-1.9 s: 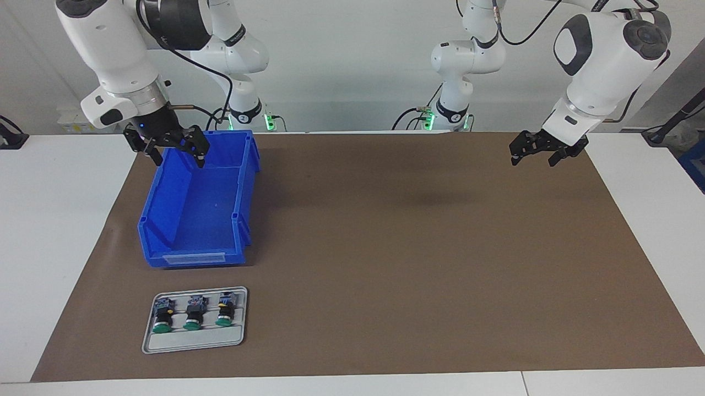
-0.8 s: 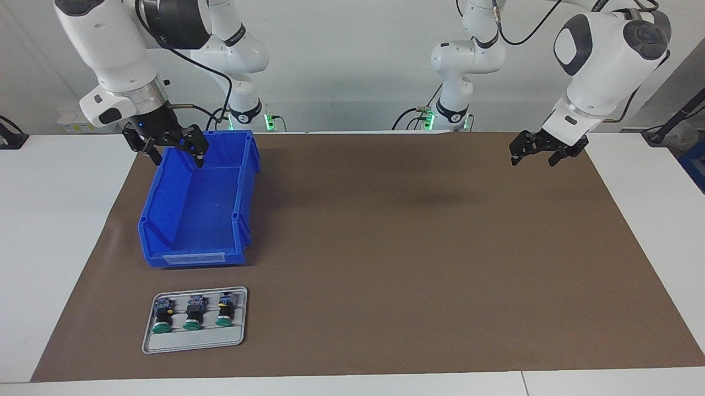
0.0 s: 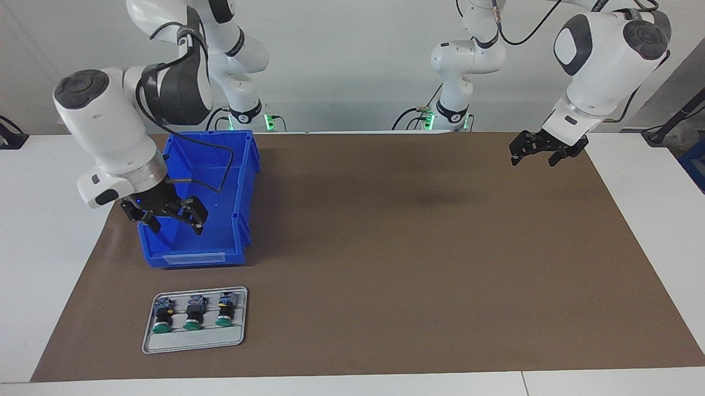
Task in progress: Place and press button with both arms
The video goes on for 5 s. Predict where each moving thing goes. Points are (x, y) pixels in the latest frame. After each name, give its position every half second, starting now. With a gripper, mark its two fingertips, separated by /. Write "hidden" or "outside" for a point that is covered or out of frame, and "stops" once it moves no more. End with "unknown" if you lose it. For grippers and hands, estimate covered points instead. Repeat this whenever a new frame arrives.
green-capped push button: (195, 312) (195, 312) (195, 312) (195, 312) (195, 312) (194, 312) (190, 312) (186, 308) (217, 286) (284, 268) (342, 245)
robot's right gripper: (160, 222)/(199, 224) (162, 280)/(200, 281) (166, 310)/(201, 308) (173, 321)/(204, 319) (171, 327)/(200, 325) (179, 327)/(204, 325) (183, 327)/(199, 326) (174, 323)/(190, 322) (206, 296)/(221, 299) (272, 274)/(284, 283) (343, 240)/(350, 250)

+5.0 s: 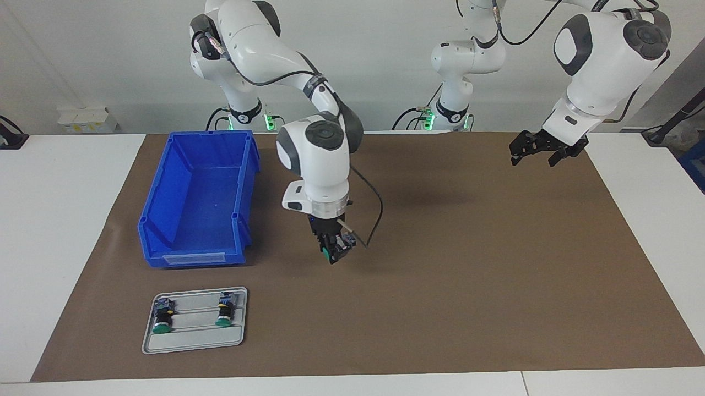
green-capped push button: (338, 246) (384, 222) (394, 222) stops
robot's right gripper: (339, 242)/(347, 253) (371, 222)/(375, 233) (383, 221)/(385, 231) (385, 219)/(386, 229) (386, 217)/(388, 229) (387, 210)/(390, 230) (358, 203)/(363, 228) (308, 197)/(319, 222) (244, 179)/(263, 200) (191, 170)/(224, 180) (170, 157)/(209, 159)

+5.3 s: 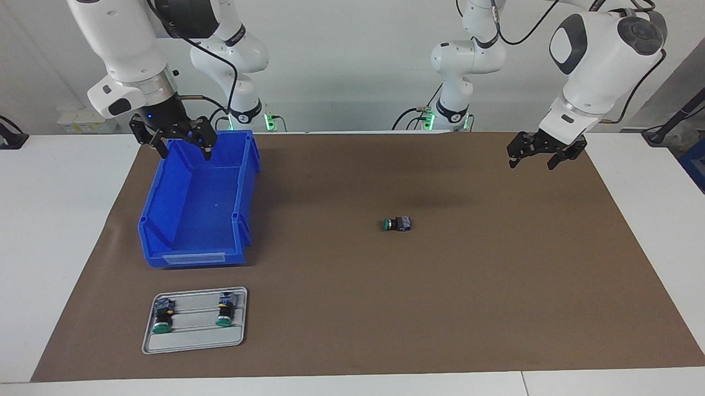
robot's left gripper: (514, 165)/(550, 166) (502, 162)/(539, 171) (486, 164)/(517, 185) (465, 170)/(483, 196) (432, 181)/(443, 207) (413, 189)/(420, 215) (392, 204)/(398, 229) (387, 212)/(393, 237) (387, 214)/(394, 238) (386, 215)/(392, 237) (386, 221)/(390, 235)

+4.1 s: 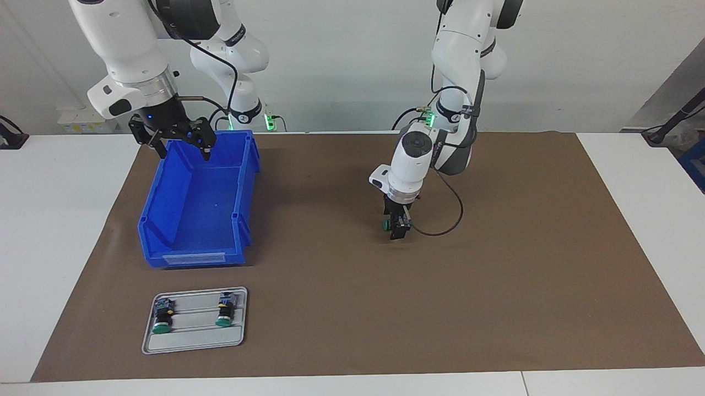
green-capped push button: (398, 224) (398, 225) (399, 225) (401, 225) (420, 224) (446, 221) (464, 216) (477, 211) (471, 210) (441, 213) (415, 217)
robot's left gripper: (387, 215)/(393, 238) (385, 217)/(390, 236) (387, 224)/(390, 233) (390, 226)/(393, 235) (410, 234)/(415, 242) (429, 218)/(435, 228) (474, 214)/(480, 224) (483, 208)/(490, 218) (465, 207)/(472, 216) (427, 211)/(434, 220) (410, 216)/(417, 224)

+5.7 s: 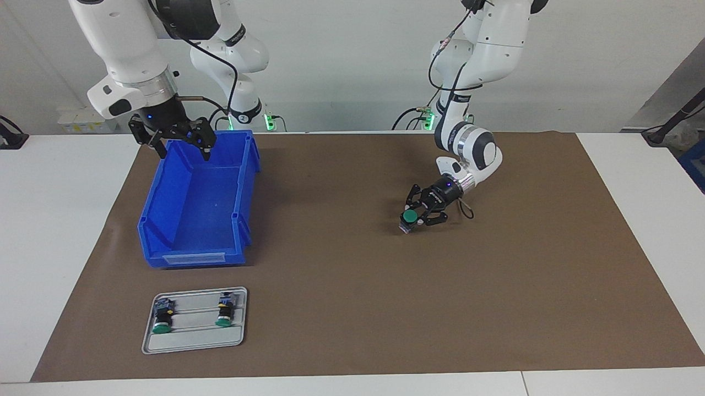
robot's left gripper: (399, 220)/(406, 229) (398, 220)/(407, 231) (397, 213)/(416, 234) (404, 213)/(423, 234) (438, 214)/(456, 234) (467, 209)/(485, 235) (476, 194)/(496, 221) (433, 193)/(450, 207) (418, 200)/(424, 203) (409, 207)/(410, 208) (404, 212)/(405, 212)

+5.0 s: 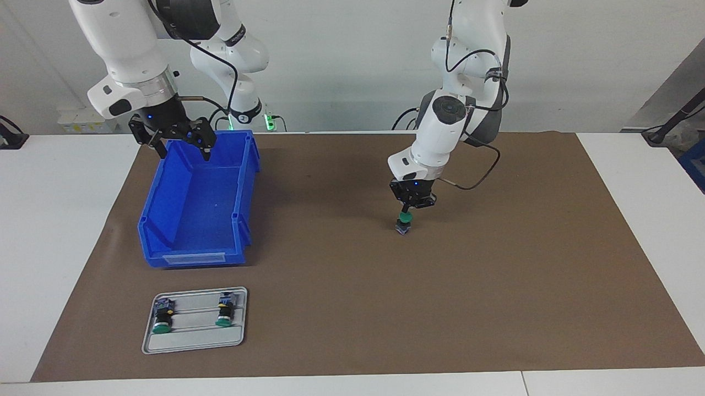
robot's left gripper: (404, 213)/(405, 213) (403, 214)/(404, 215) (403, 212)/(409, 215) (461, 205)/(468, 207) (527, 194)/(552, 195) (529, 167)/(569, 169) (527, 165)/(565, 166) (531, 163)/(570, 166) stops
robot's right gripper: (166, 155)/(206, 157) (166, 155)/(206, 157) (166, 155)/(206, 157) (166, 155)/(206, 157) (169, 155)/(209, 157) (204, 159)/(241, 164) (287, 167)/(316, 179) (341, 178)/(364, 194) (377, 192)/(398, 209) (395, 208)/(416, 224) (395, 213)/(415, 228)

